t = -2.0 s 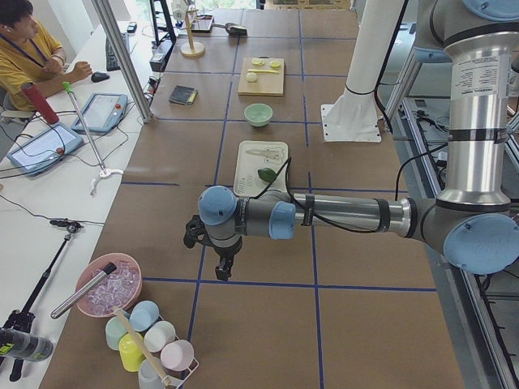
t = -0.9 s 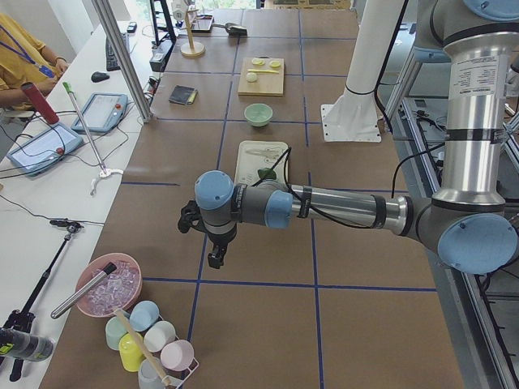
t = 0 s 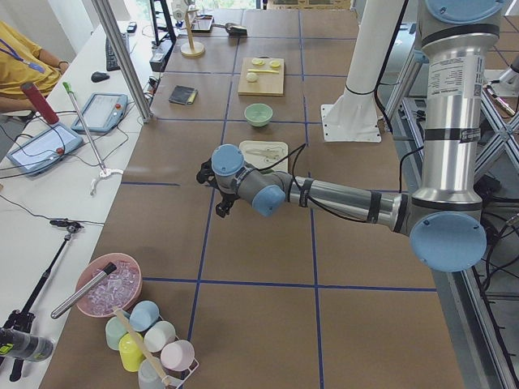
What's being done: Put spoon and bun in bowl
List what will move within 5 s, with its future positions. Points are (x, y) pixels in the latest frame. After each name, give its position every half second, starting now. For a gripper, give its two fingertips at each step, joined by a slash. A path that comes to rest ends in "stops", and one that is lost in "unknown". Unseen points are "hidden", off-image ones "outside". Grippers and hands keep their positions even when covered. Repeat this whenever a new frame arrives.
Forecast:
white spoon: (263, 152) (263, 152) (263, 152) (263, 152) (263, 152) (263, 152) (263, 152) (262, 146) (262, 140) (261, 130) (258, 116)
robot's left gripper: (226, 213)/(241, 193) (234, 181)/(247, 163) (242, 161)/(251, 145) (247, 156)/(254, 143) (254, 156)/(260, 145) (255, 156)/(260, 148) (255, 156)/(259, 150) (256, 155)/(259, 150) (257, 150)/(258, 148) (254, 120)/(256, 118) (249, 101)/(251, 99)

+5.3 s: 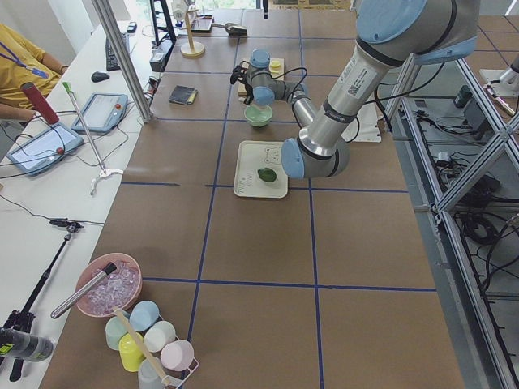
robot's left gripper: (249, 104)/(250, 102) (247, 112)/(249, 106) (229, 121)/(235, 112) (225, 131)/(232, 121) (225, 130)/(233, 121) (226, 129)/(233, 120) (226, 129)/(233, 119) (227, 126)/(235, 116) (229, 125)/(237, 115) stops
robot's right gripper: (267, 21)/(267, 17) (265, 25)/(265, 20) (254, 47)/(257, 42) (252, 69)/(255, 62) (252, 80)/(254, 71) (251, 82)/(253, 74) (250, 79)/(251, 76) (249, 74)/(249, 73) (251, 79)/(252, 78) (257, 94)/(259, 93) (254, 104)/(259, 101)

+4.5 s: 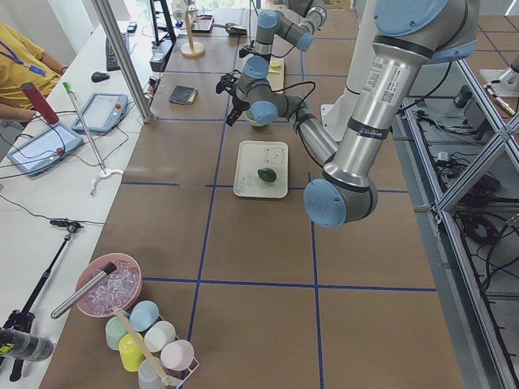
robot's left gripper: (230, 125)/(239, 115) (230, 124)/(239, 114) (231, 130)/(239, 120) (217, 156)/(231, 145) (202, 203)/(220, 189) (205, 237)/(220, 213) (212, 257)/(226, 232) (209, 267)/(223, 241) (217, 276)/(229, 249) stops
robot's right gripper: (257, 94)/(259, 92) (254, 104)/(259, 100) (252, 99)/(259, 93) (242, 69)/(245, 62) (240, 32)/(240, 26) (249, 11)/(248, 5) (257, 11)/(255, 5) (257, 12)/(255, 5) (258, 14)/(255, 7) (261, 17)/(260, 11) (261, 18)/(259, 12)

